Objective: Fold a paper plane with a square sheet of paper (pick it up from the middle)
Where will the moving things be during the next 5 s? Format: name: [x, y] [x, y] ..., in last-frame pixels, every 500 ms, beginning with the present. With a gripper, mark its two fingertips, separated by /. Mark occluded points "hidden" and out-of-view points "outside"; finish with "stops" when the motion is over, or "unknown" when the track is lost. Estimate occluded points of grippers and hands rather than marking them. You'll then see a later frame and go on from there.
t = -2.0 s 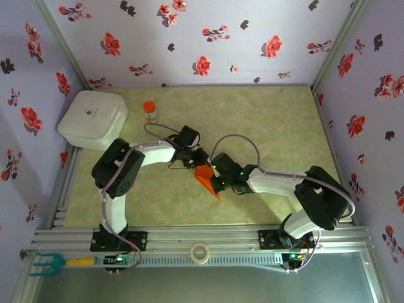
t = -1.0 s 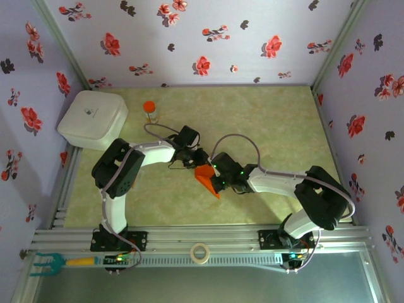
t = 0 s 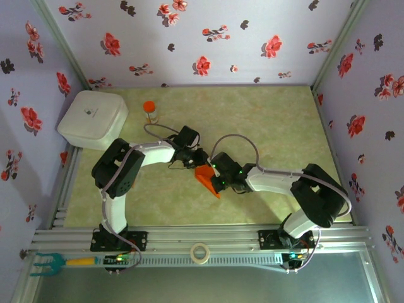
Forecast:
robot's left gripper: [205, 164]/[208, 163] [205, 164]/[208, 163] [205, 164]/[208, 163] [205, 164]/[207, 163] [205, 164]/[207, 163] [205, 164]/[206, 163] [205, 164]/[206, 163] [205, 163]/[207, 162] [200, 157]/[202, 156] [208, 174]/[208, 174] [209, 176]/[209, 176]

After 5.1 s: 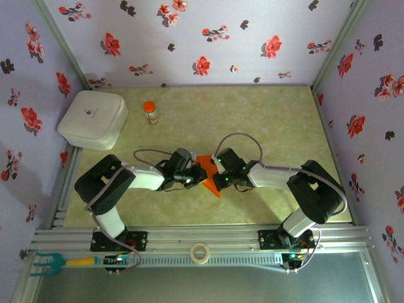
robot's right gripper: [216, 180]/[216, 180] [216, 180]/[216, 180] [214, 171]/[219, 171] [208, 189]/[208, 189] [209, 191]/[210, 191] [212, 195]/[212, 195] [209, 190]/[210, 190] [207, 190]/[208, 190] [212, 193]/[213, 193] [216, 196]/[216, 196] [210, 186]/[211, 186]

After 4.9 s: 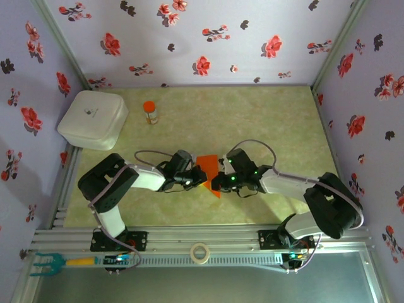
robot's left gripper: [207, 180]/[207, 180] [207, 180]/[207, 180] [208, 180]/[208, 180] [208, 180]/[208, 180] [208, 180]/[208, 180] [208, 180]/[208, 180] [208, 180]/[208, 180] [208, 178]/[209, 178] [212, 182]/[212, 182] [207, 180]/[207, 180] [197, 174]/[197, 174]
robot's right gripper: [211, 187]/[212, 187] [210, 187]/[210, 187] [210, 187]/[210, 187] [211, 190]/[211, 190] [216, 194]/[216, 194] [222, 199]/[222, 199] [212, 187]/[212, 187] stops

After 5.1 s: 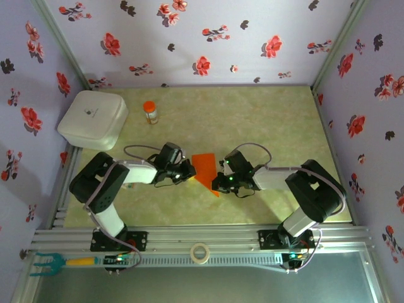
robot's left gripper: [196, 174]/[196, 174] [197, 171]/[197, 171] [203, 177]/[203, 177] [204, 177]/[204, 177] [204, 177]/[204, 177] [205, 180]/[205, 180] [189, 172]/[196, 168] [187, 173]/[195, 167] [193, 171]/[201, 165] [200, 167]/[203, 164] [202, 163]/[202, 163]
robot's right gripper: [213, 189]/[213, 189] [212, 189]/[213, 189] [212, 188]/[212, 188] [207, 187]/[207, 187] [219, 196]/[219, 196] [222, 182]/[229, 183] [216, 180]/[220, 181] [219, 177]/[220, 177] [221, 175]/[221, 176] [220, 175]/[222, 175] [228, 171]/[235, 173]

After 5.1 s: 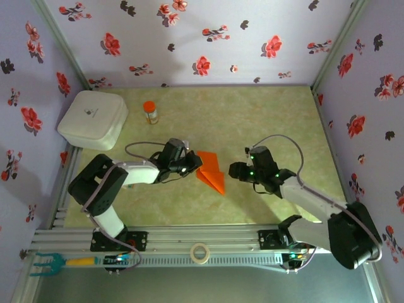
robot's right gripper: [231, 170]/[239, 171] [239, 163]/[256, 165] [224, 168]/[239, 169] [217, 189]/[225, 183] [218, 190]/[225, 183] [219, 186]/[223, 182] [219, 184]/[222, 182] stops

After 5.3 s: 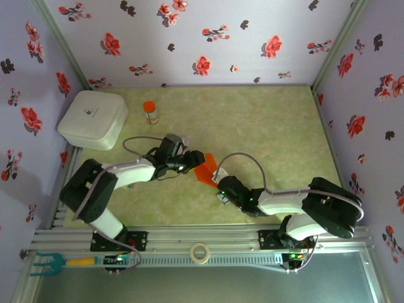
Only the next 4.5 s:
robot's left gripper: [198, 165]/[205, 160] [183, 159]/[193, 155] [181, 159]/[189, 155] [180, 159]/[189, 155] [184, 160]/[191, 157] [191, 161]/[193, 160] [204, 164]/[205, 164] [207, 165]/[208, 165] stops
robot's right gripper: [221, 183]/[222, 182] [221, 183]/[221, 183] [220, 183]/[220, 183] [219, 183]/[219, 182] [217, 183]/[217, 183] [214, 182]/[214, 182] stops

